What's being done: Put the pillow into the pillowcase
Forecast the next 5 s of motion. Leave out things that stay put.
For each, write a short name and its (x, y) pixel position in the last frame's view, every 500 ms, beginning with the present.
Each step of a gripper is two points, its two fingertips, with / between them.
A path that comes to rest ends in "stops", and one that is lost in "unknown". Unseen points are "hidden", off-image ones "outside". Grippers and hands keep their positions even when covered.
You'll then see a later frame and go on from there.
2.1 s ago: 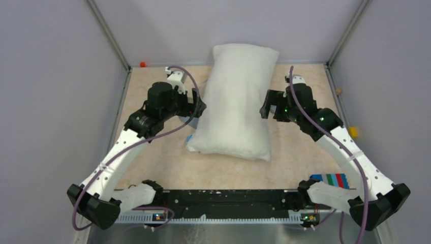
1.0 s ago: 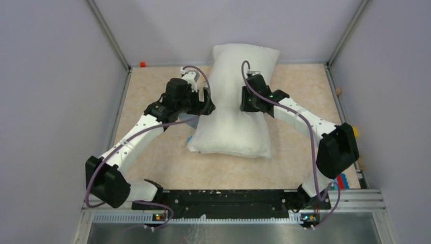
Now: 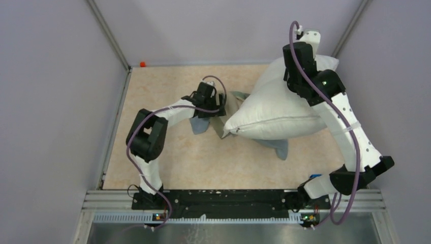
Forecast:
white pillow: (286, 102) (278, 99) (270, 78) (261, 66) (265, 66) (269, 74) (272, 83) (273, 86) stops
blue and olive pillowcase: (239, 123) (239, 123) (239, 122) (239, 121) (238, 120) (224, 126) (211, 131) (207, 133) (192, 132) (186, 121) (227, 106)
robot's left gripper: (210, 116)/(226, 114) (202, 122)/(202, 122) (177, 117)/(187, 114) (219, 118)/(235, 119) (222, 120)/(222, 120) (168, 113)/(168, 113) (168, 112)/(168, 112) (164, 107)/(164, 107) (138, 89)/(138, 89) (124, 72)/(124, 72) (175, 99)/(175, 99)
robot's right gripper: (296, 70)/(296, 70) (287, 71)/(287, 71) (262, 61)/(262, 61) (269, 41)/(269, 41) (269, 42)/(270, 42) (255, 61)/(257, 61) (232, 95)/(251, 91) (207, 135)/(216, 129) (206, 119)/(207, 119) (229, 95)/(230, 95) (240, 36)/(241, 36)

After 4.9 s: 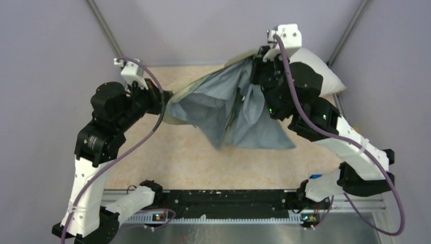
blue and olive pillowcase: (230, 105) (202, 111) (198, 146) (198, 146) (198, 146) (198, 146) (198, 148) (197, 146) (195, 139) (204, 142) (200, 143)
robot's left gripper: (170, 92)/(170, 92) (181, 141)/(183, 141) (179, 128)/(193, 127) (188, 117)/(201, 113) (190, 108)/(195, 106) (187, 97)/(188, 97) (201, 128)/(215, 126) (202, 116)/(202, 116) (114, 108)/(114, 108) (124, 119)/(138, 108) (172, 101)/(188, 97)
robot's right gripper: (254, 52)/(254, 52) (159, 99)/(159, 98) (174, 104)/(191, 93) (223, 145)/(238, 136) (221, 145)/(225, 142) (233, 131)/(233, 131) (241, 149)/(242, 148) (242, 150)/(242, 150) (257, 129)/(257, 129) (264, 116)/(276, 113) (248, 135)/(262, 131)

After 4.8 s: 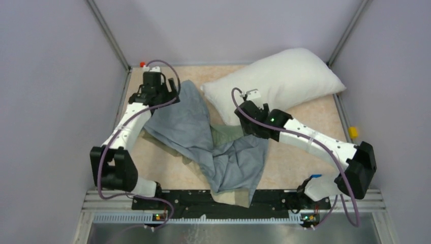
white pillow: (273, 86) (273, 86) (273, 86) (273, 86) (273, 86) (275, 88) (287, 77) (290, 73) stops
robot's left gripper: (161, 103)/(178, 99) (184, 92)/(198, 88) (178, 97)/(178, 97) (129, 75)/(129, 75) (162, 85)/(176, 81) (173, 103)/(189, 99) (186, 143)/(195, 141) (197, 161)/(207, 160) (206, 172)/(219, 171) (215, 174)/(228, 173) (222, 170)/(229, 170)
robot's right gripper: (249, 127)/(263, 123) (251, 147)/(266, 144) (253, 153)/(258, 153) (269, 147)/(270, 147) (249, 110)/(267, 107) (235, 114)/(241, 111) (245, 69)/(246, 69) (240, 82)/(254, 80) (236, 137)/(249, 132) (233, 142)/(243, 137) (240, 139)/(240, 139)

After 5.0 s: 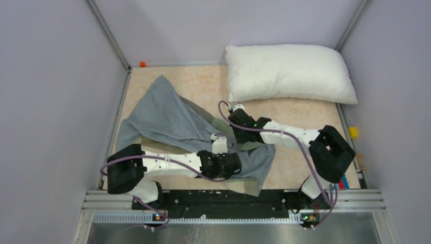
white pillow: (290, 73) (290, 73) (290, 73) (290, 73) (290, 73) (290, 73) (290, 73) (290, 73) (290, 73) (290, 76) (290, 83)
blue and olive pillowcase: (195, 137) (200, 141) (204, 147) (205, 148) (206, 148) (206, 146) stops
robot's left gripper: (223, 170)/(227, 170) (222, 184)/(222, 184) (222, 187)/(235, 191) (191, 122)/(204, 117) (192, 116)/(193, 115) (163, 81)/(171, 77) (188, 108)/(204, 106) (204, 138)/(217, 139) (207, 141)/(207, 141) (208, 143)/(208, 143) (209, 138)/(209, 138)
robot's right gripper: (240, 138)/(240, 138) (247, 117)/(247, 117) (245, 113)/(255, 111) (242, 109)/(257, 107) (242, 160)/(256, 157) (247, 170)/(261, 167) (245, 158)/(259, 156) (246, 123)/(261, 123) (237, 85)/(252, 82) (244, 82)/(244, 82) (264, 75)/(265, 75)

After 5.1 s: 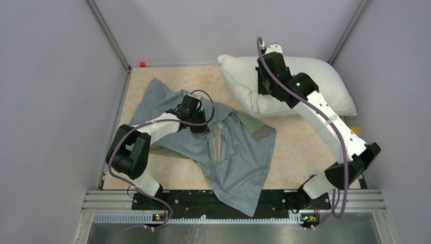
white pillow: (290, 86) (284, 90) (276, 104) (272, 112) (274, 112) (271, 116) (267, 120) (269, 118) (271, 116) (271, 116) (266, 113)
blue and olive pillowcase: (205, 144) (189, 126) (182, 125) (178, 125) stops
robot's left gripper: (209, 132)/(209, 132) (192, 115)/(192, 115) (190, 121)/(190, 121) (190, 125)/(190, 125) (189, 125)/(189, 125) (191, 121)/(191, 121) (188, 134)/(188, 134) (186, 134)/(194, 132) (185, 134)/(197, 133) (188, 140)/(190, 140) (188, 111)/(188, 111)
robot's right gripper: (263, 85)/(263, 85) (251, 87)/(252, 87) (232, 126)/(233, 126) (204, 95)/(220, 85) (215, 114)/(216, 112) (219, 90)/(220, 89) (213, 127)/(214, 127) (213, 121)/(213, 121) (219, 111)/(220, 111) (218, 111)/(219, 112) (212, 99)/(213, 99)

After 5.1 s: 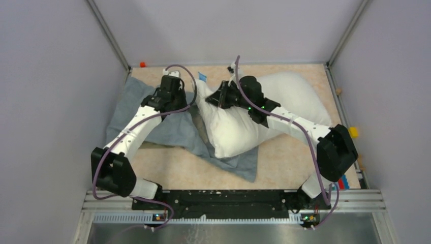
white pillow: (265, 112) (261, 119) (256, 107) (255, 108) (255, 109) (259, 107) (257, 105) (254, 104) (254, 105) (257, 108) (266, 115)
robot's left gripper: (186, 107)/(186, 107) (190, 102)/(190, 102) (194, 114)/(194, 114) (195, 120)/(195, 120) (196, 122)/(196, 122) (197, 122)/(197, 122) (201, 116)/(201, 116) (204, 107)/(204, 107) (202, 111)/(202, 111) (222, 116)/(222, 116) (221, 120)/(229, 119)
robot's right gripper: (206, 100)/(207, 100) (202, 128)/(203, 128) (192, 92)/(193, 92) (192, 98)/(200, 97) (204, 102)/(219, 96) (212, 135)/(213, 134) (204, 108)/(205, 108) (197, 125)/(203, 125) (214, 93)/(230, 92) (240, 103)/(241, 103) (243, 116)/(243, 116)

